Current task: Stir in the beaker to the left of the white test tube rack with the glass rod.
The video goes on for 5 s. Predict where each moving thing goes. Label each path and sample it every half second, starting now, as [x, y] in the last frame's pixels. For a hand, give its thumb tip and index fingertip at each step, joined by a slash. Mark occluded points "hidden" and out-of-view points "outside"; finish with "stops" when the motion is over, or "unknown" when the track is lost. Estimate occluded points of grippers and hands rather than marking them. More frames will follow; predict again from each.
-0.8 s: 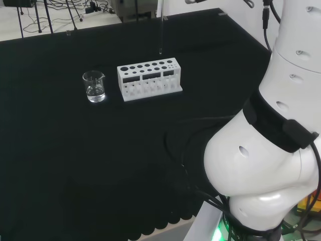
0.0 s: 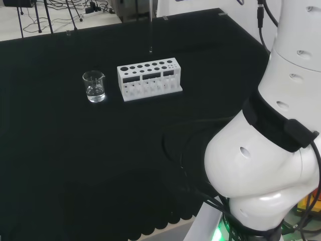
glass rod: [151, 20] [125, 22] [102, 25] [91, 33] [88, 39] [87, 48] [87, 57] [86, 62] [88, 62] [92, 61] [94, 65]
five-fingered robot hand: outside outside outside [90, 4]/[86, 6] [86, 11]/[82, 14] [86, 22]/[81, 24] [86, 31]/[81, 32] [84, 37]/[80, 37] [86, 37]/[82, 37] [90, 36]/[86, 36] [92, 40]/[88, 41]

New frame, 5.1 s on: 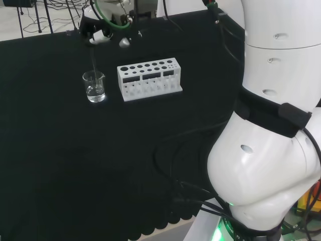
five-fingered robot hand: [92, 41]/[88, 42] [87, 41]/[83, 42] [89, 39]/[85, 39] [93, 38]/[89, 39] [89, 42]/[84, 42] [86, 39]/[82, 39] [91, 38]/[87, 39] [90, 40]/[86, 41] [87, 42]/[83, 43] [86, 39]/[82, 40] [89, 38]/[85, 38]

